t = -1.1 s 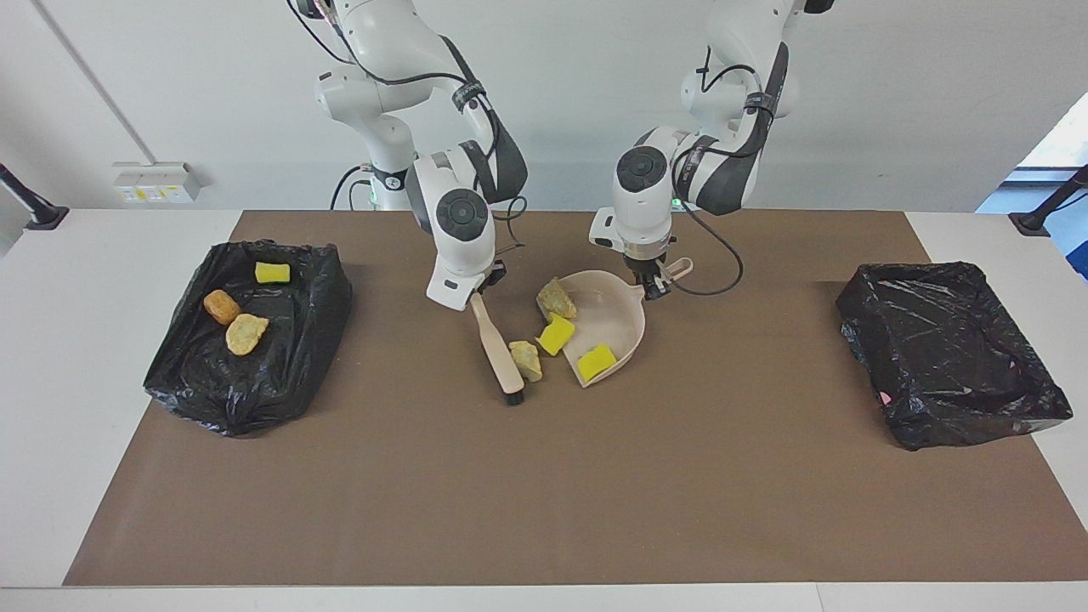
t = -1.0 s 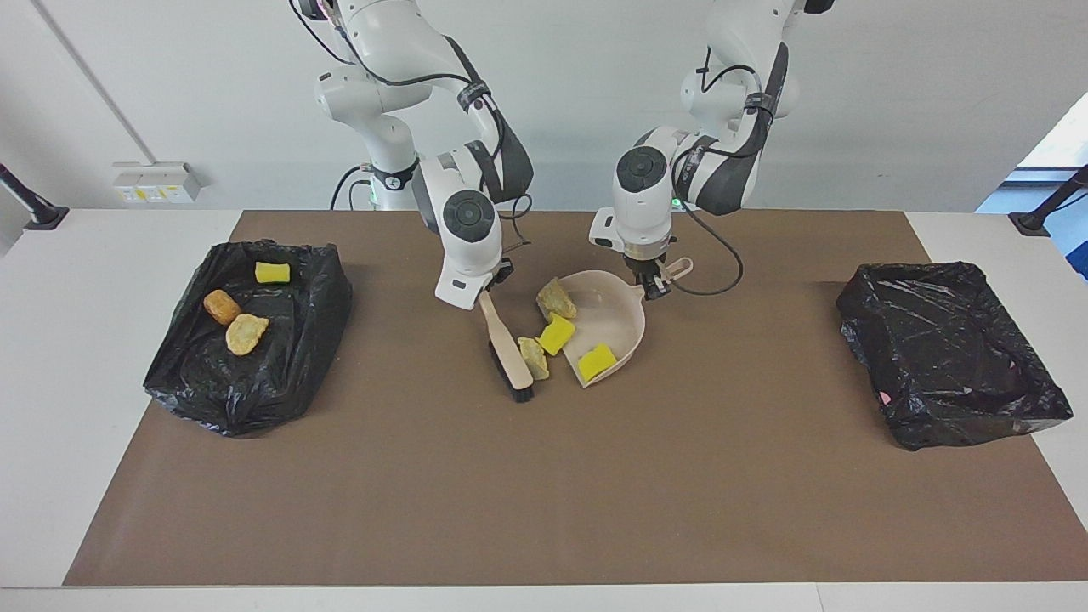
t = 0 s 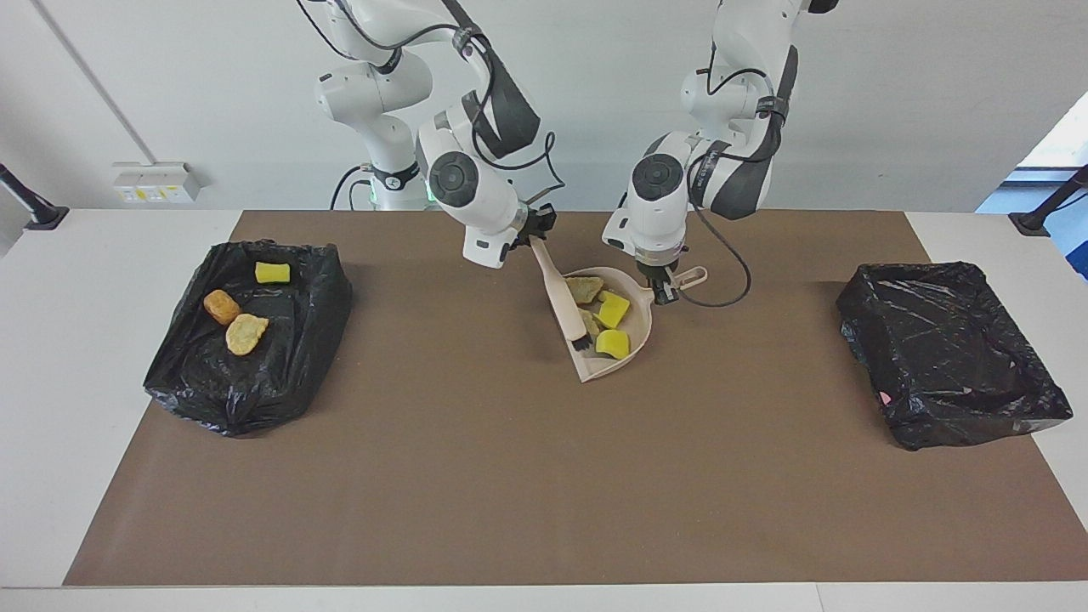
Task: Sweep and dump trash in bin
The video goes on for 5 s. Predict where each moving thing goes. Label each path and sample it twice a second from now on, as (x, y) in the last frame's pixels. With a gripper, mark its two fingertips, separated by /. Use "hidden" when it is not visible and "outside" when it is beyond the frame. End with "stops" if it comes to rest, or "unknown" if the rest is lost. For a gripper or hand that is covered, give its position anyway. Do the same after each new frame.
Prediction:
beige hand brush: (559, 294) (505, 289) (397, 274) (292, 264) (334, 264) (465, 265) (552, 268) (541, 256) (556, 258) stops
beige dustpan: (610, 316) (628, 315) (717, 308) (852, 291) (949, 287) (1013, 297) (1038, 286) (1052, 269) (944, 312) (821, 351) (731, 381)
yellow sponge piece: (612, 308) (630, 308) (718, 297) (853, 278) (949, 274) (1013, 284) (979, 294) (956, 310) stops
yellow sponge piece: (612, 343) (624, 344) (714, 338) (859, 317) (956, 314) (1008, 329) (995, 351) (995, 392) stops
croissant piece: (583, 289) (602, 285) (685, 274) (811, 258) (906, 255) (974, 265) (930, 285) (906, 299) stops
croissant piece: (587, 325) (599, 319) (685, 309) (822, 293) (916, 291) (972, 302) (953, 322) (931, 333) stops
robot's left gripper: (653, 290)/(658, 302) (666, 293)/(671, 306) (756, 283)/(763, 296) (905, 262)/(917, 275) (1029, 251)/(1044, 263) outside outside outside (1020, 260)/(1035, 275) (873, 288)/(890, 299) (726, 325)/(744, 330)
robot's right gripper: (531, 243)/(542, 237) (493, 237)/(505, 232) (394, 208)/(408, 205) (281, 203)/(296, 202) (330, 198)/(344, 197) (464, 204)/(478, 203) (555, 216)/(567, 217) (537, 204)/(548, 205) (553, 215)/(564, 215) (554, 220)/(565, 219) (546, 220)/(581, 218)

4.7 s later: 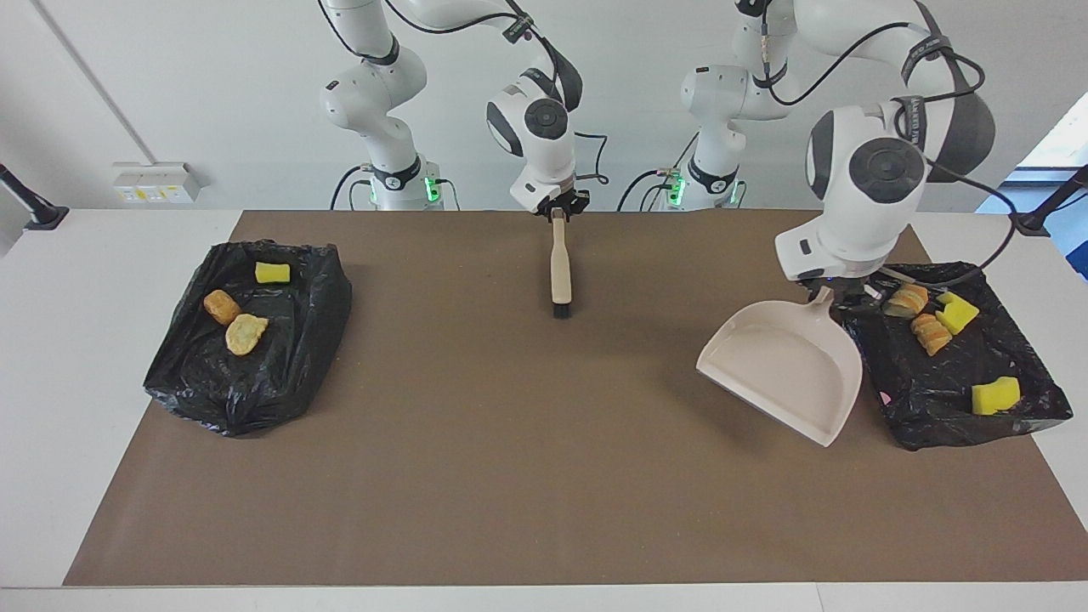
beige dustpan: (785, 362) (702, 391) (620, 413) (579, 430) (575, 421) (568, 417) stops
robot's left gripper: (819, 298)/(837, 307) (684, 336)/(702, 338) (602, 354)/(619, 354) (554, 374)/(570, 373) (560, 367)/(576, 367) (555, 363)/(578, 363) (579, 337)/(629, 337) (652, 306)/(705, 307) (749, 269)/(808, 270) (822, 211)/(884, 217) (849, 189)/(913, 195)
robot's right gripper: (552, 220)/(567, 219) (542, 227)/(583, 225) (475, 274)/(522, 275) (385, 271)/(440, 272) (284, 234)/(343, 241) (251, 187)/(310, 196) (236, 204)/(294, 211) (240, 206)/(301, 211) (265, 196)/(327, 200) (234, 202)/(295, 206) (233, 202)/(295, 206)

